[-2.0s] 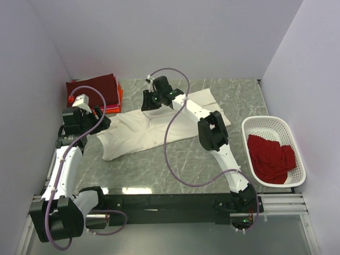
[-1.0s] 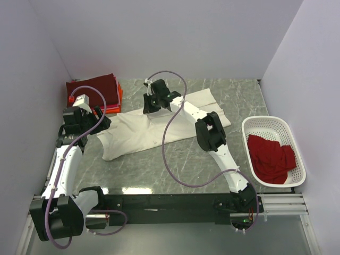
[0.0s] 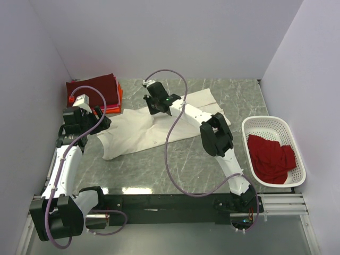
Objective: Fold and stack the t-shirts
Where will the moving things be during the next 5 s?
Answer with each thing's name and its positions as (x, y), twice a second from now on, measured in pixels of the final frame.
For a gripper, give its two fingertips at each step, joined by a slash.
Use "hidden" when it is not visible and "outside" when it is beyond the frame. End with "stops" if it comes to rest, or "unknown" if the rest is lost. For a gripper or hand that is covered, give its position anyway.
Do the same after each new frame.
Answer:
cream white t-shirt: (161, 123) (161, 123) (161, 123) (161, 123) (161, 123) (161, 124) (161, 125) (162, 126) (163, 130) (167, 135) (168, 138)
robot's left gripper: (99, 124)/(110, 121) (101, 126)/(112, 122) (105, 134)/(113, 127) (104, 152)/(110, 146) (110, 150)/(110, 150) (111, 153)/(111, 153) (109, 155)/(109, 155) (109, 159)/(109, 159) (109, 162)/(109, 162) (115, 166)/(118, 162) (111, 138)/(120, 132)
robot's right gripper: (150, 110)/(151, 110) (151, 109)/(156, 107) (172, 122)/(176, 115) (176, 139)/(176, 130) (181, 136)/(182, 129) (212, 134)/(211, 125) (216, 132)/(214, 124) (215, 128)/(215, 128) (222, 132)/(222, 132) (227, 142)/(226, 136) (183, 121)/(184, 115)

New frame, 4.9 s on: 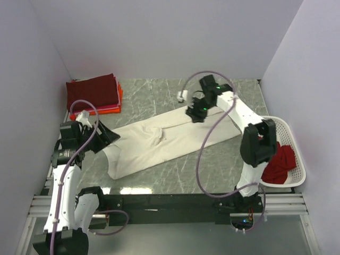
robot's left gripper: (110, 143)/(119, 136) (122, 120)/(127, 117) (130, 124)/(134, 122) (129, 126)/(134, 124) (132, 126)/(133, 125) (131, 122)/(131, 122) stops
robot's right gripper: (193, 123)/(194, 116) (162, 122)/(166, 122) (159, 123)/(163, 124) (156, 126)/(160, 126) (159, 130)/(163, 129) (158, 133)/(161, 133) (157, 131)/(157, 131) (156, 127)/(159, 126) (157, 134)/(160, 134) (156, 133)/(157, 133) (156, 130)/(156, 130)

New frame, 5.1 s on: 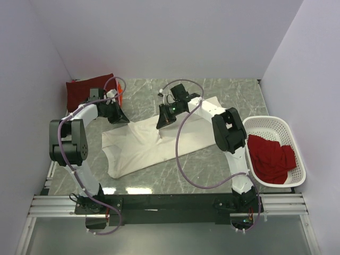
robot's left gripper: (129, 121)/(129, 121) (128, 120)/(128, 120) (116, 117)/(124, 114) (128, 156)/(134, 152) (117, 165)/(124, 161) (116, 169)/(120, 167) (118, 171)/(118, 171) (115, 175)/(119, 173) (117, 173)/(123, 171) (119, 171)/(119, 171) (117, 173)/(117, 173)
robot's right gripper: (157, 128)/(157, 128) (160, 127)/(160, 127) (165, 126)/(167, 124) (187, 151)/(186, 142) (193, 156)/(191, 148) (195, 154)/(194, 146) (201, 152)/(199, 144) (203, 151)/(200, 143) (201, 151)/(199, 145) (201, 147)/(201, 147) (205, 151)/(205, 151)

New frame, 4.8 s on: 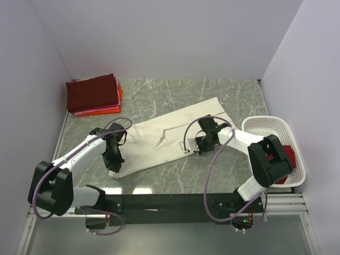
cream white t-shirt: (168, 139) (170, 141) (171, 143) (172, 145) (172, 145) (172, 143) (180, 123) (184, 121) (184, 121) (184, 121) (172, 132)
robot's left gripper: (118, 172)/(118, 172) (113, 175)/(119, 173) (112, 151)/(123, 147) (97, 128)/(116, 123) (98, 127)/(117, 123) (98, 127)/(118, 123) (98, 127)/(118, 123) (100, 127)/(119, 124) (101, 127)/(120, 124) stops
robot's right gripper: (202, 149)/(202, 149) (206, 154)/(206, 154) (206, 158)/(204, 149) (150, 122)/(153, 116) (144, 128)/(150, 122) (147, 131)/(147, 131) (181, 99)/(185, 99) (187, 107)/(196, 98) (194, 148)/(198, 140) (190, 148)/(190, 148) (149, 152)/(151, 148)

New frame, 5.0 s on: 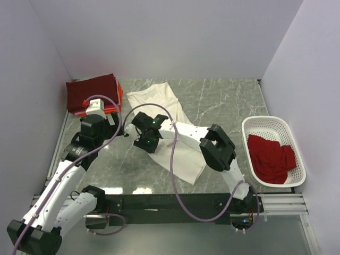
cream white t-shirt: (171, 133) (171, 133) (171, 133) (169, 131) (168, 132) (171, 137) (173, 141) stops
robot's left gripper: (103, 127)/(122, 124) (123, 119)/(131, 115) (134, 109)/(136, 108) (136, 99)/(136, 99) (129, 91)/(137, 86) (134, 90)/(146, 91) (147, 126)/(158, 128) (172, 172)/(178, 186) (169, 190)/(174, 202) (174, 195)/(174, 195) (174, 194)/(174, 194)
robot's right gripper: (150, 152)/(151, 148) (192, 129)/(199, 118) (202, 137)/(210, 128) (199, 140)/(209, 136) (202, 144)/(202, 144) (210, 163)/(210, 163) (211, 159)/(220, 148) (209, 169)/(207, 152) (210, 176)/(206, 160) (214, 182)/(208, 167) (213, 183)/(208, 174)

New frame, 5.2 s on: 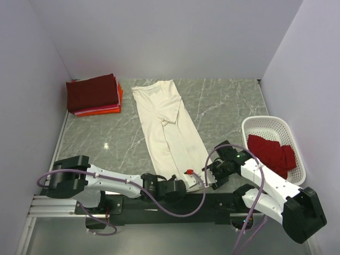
cream white t-shirt: (173, 141) (172, 141) (172, 140) (171, 137) (169, 128) (167, 122) (166, 119) stops
robot's left gripper: (175, 193)/(175, 193) (175, 195)/(175, 195) (175, 194)/(175, 194) (174, 185)/(174, 185) (163, 151)/(163, 151) (156, 123)/(156, 123) (148, 118)/(149, 118) (136, 105)/(144, 108) (153, 151)/(156, 158) (152, 149)/(154, 153) (154, 155)/(154, 155)
robot's right gripper: (214, 182)/(208, 173) (216, 186)/(209, 177) (212, 183)/(209, 179) (208, 177)/(208, 177) (195, 134)/(195, 134) (183, 114)/(183, 114) (180, 111)/(181, 108) (190, 110)/(193, 97) (198, 149)/(193, 135) (193, 139)/(191, 133) (195, 144)/(195, 144)

